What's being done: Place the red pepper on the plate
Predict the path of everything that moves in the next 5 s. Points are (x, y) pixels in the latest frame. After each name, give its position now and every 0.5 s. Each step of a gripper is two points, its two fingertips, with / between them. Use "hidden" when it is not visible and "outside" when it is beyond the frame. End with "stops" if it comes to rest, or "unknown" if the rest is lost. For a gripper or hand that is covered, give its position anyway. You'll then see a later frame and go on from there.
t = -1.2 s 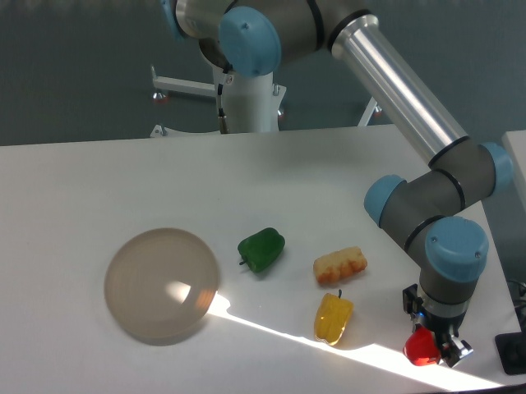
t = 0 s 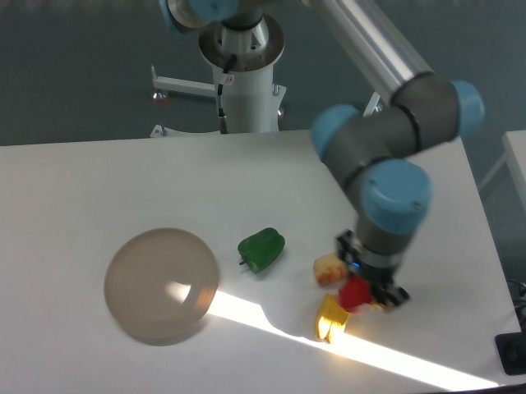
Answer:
red bell pepper: (357, 291) (255, 255) (188, 259) (172, 263) stops
robot gripper: (347, 281)/(376, 303) (242, 246)/(273, 263) (173, 253)/(204, 265) (156, 262)/(187, 270) (154, 270)/(187, 274) (154, 271)/(187, 275) (155, 272)/(187, 276) (155, 273)/(188, 277) (154, 273)/(189, 277) (159, 269)/(197, 275) (189, 257)/(226, 269)

